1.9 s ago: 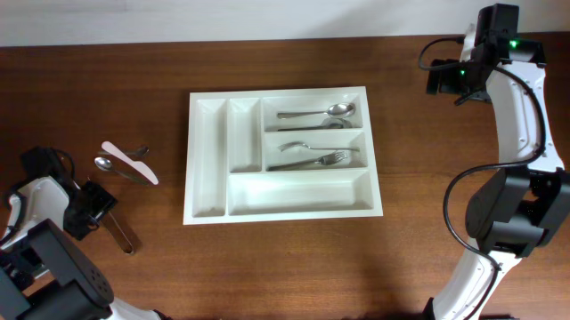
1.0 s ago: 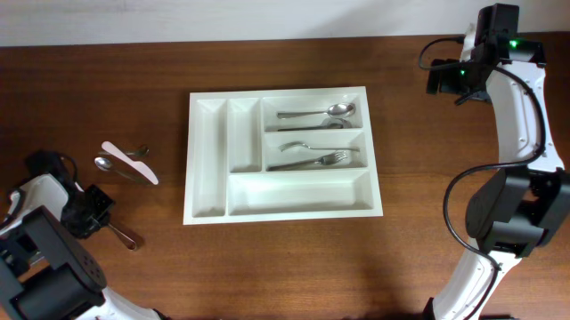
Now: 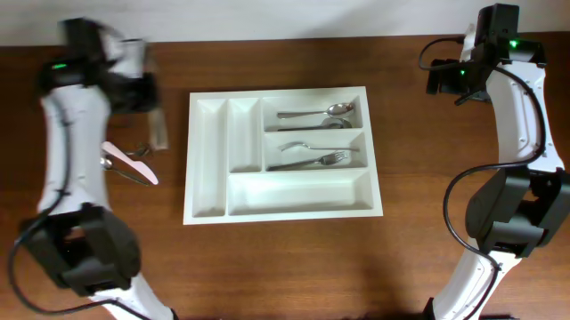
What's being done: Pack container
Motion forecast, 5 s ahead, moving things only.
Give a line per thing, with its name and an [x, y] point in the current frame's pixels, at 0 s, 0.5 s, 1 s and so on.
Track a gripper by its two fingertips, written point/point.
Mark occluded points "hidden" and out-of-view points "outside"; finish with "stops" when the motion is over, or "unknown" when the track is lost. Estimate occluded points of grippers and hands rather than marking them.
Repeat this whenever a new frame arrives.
metal tongs: [155, 103] [269, 132] [282, 156] [295, 180] [299, 192] stops
robot's left gripper: [155, 99]/[159, 99] [268, 129]/[270, 132] [283, 169]/[284, 173] [294, 186]/[295, 190] [299, 171]/[300, 193] [257, 89]/[277, 110] [144, 112]/[180, 117] [137, 136]/[170, 146] [133, 149]/[165, 160] [129, 145]/[157, 151] [137, 150]/[149, 153]

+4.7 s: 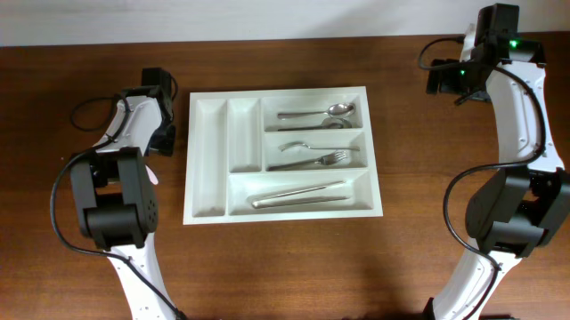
small dark spoon: hidden hidden hidden hidden [210, 129] [207, 129] [210, 127] hidden hidden [217, 142] [217, 142]
robot's left gripper: [131, 148]/[158, 154] [141, 152]/[145, 153] [140, 153]/[140, 153] [155, 98]/[155, 98] [209, 124]/[209, 124] [217, 133]/[217, 133] [223, 132]/[223, 132] [231, 132]/[231, 132] [202, 124]/[215, 137] [178, 110]/[198, 116] [125, 124]/[143, 117]

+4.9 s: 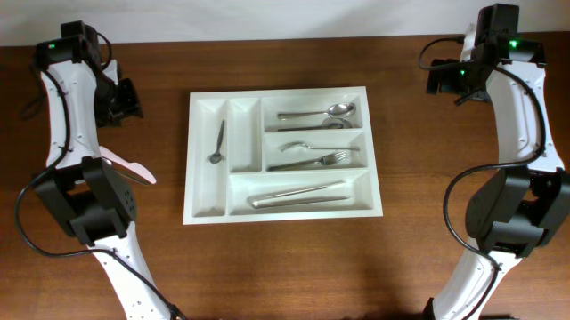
pink plastic knife: [126, 164] [126, 164] [126, 164] [126, 164] [128, 163] [127, 161] [122, 162] [117, 164] stops
robot's left gripper: [123, 123]/[142, 116] [139, 149]/[154, 143] [139, 156]/[153, 147] [112, 168]/[124, 158] [115, 167]/[128, 156] [122, 160]/[133, 149] [124, 161]/[135, 150] [106, 172]/[118, 160] [100, 166]/[113, 153] stops

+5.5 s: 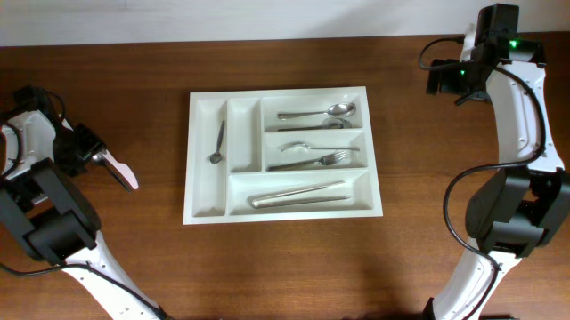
pink plastic knife: [115, 164] [114, 164] [114, 164] [109, 168] [106, 171] [106, 171] [106, 171] [106, 171] [106, 171] [108, 170] [112, 168]
silver teaspoon: [110, 171] [110, 171] [110, 171] [103, 176] [100, 179] [100, 179] [98, 180] stops
robot's left gripper: [87, 170]/[104, 154] [84, 165]/[101, 149] [89, 170]/[106, 154] [96, 165]/[104, 158] [97, 165]/[103, 160] [94, 166]/[109, 151] [91, 145]/[111, 132] [95, 157]/[116, 144] [109, 177]/[127, 162] [106, 172]/[124, 157] [108, 178]/[122, 167]

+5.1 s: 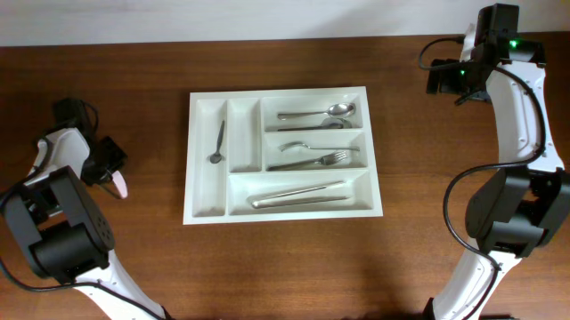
pink plastic knife: [112, 168] [115, 167] [118, 160] [118, 160] [118, 160] [118, 160] [119, 159] [120, 161] [120, 159] [119, 153] [119, 151]
robot's left gripper: [111, 175]/[117, 171] [114, 173]/[117, 170] [106, 149]/[106, 149] [101, 147]/[106, 143] [103, 161]/[115, 152] [107, 165]/[120, 155] [114, 168]/[125, 160] [121, 164]/[123, 163] [121, 161]/[123, 160] [119, 155]/[121, 154] [119, 154]/[120, 153]

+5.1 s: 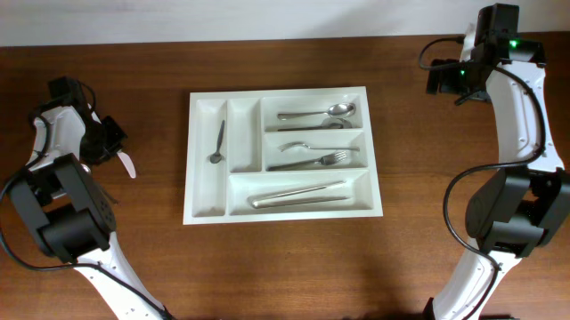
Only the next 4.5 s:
pink plastic knife: [118, 150] [118, 149] [118, 147] [118, 145] [116, 141] [112, 135] [113, 132] [119, 137] stops
robot's left gripper: [119, 154]/[120, 153] [120, 154]/[121, 153] [120, 154]/[122, 153] [119, 148]/[120, 147] [119, 147]/[120, 147] [114, 138]/[115, 137] [106, 125]/[107, 125] [106, 126]/[106, 126] [104, 131]/[111, 126] [112, 145]/[123, 137]

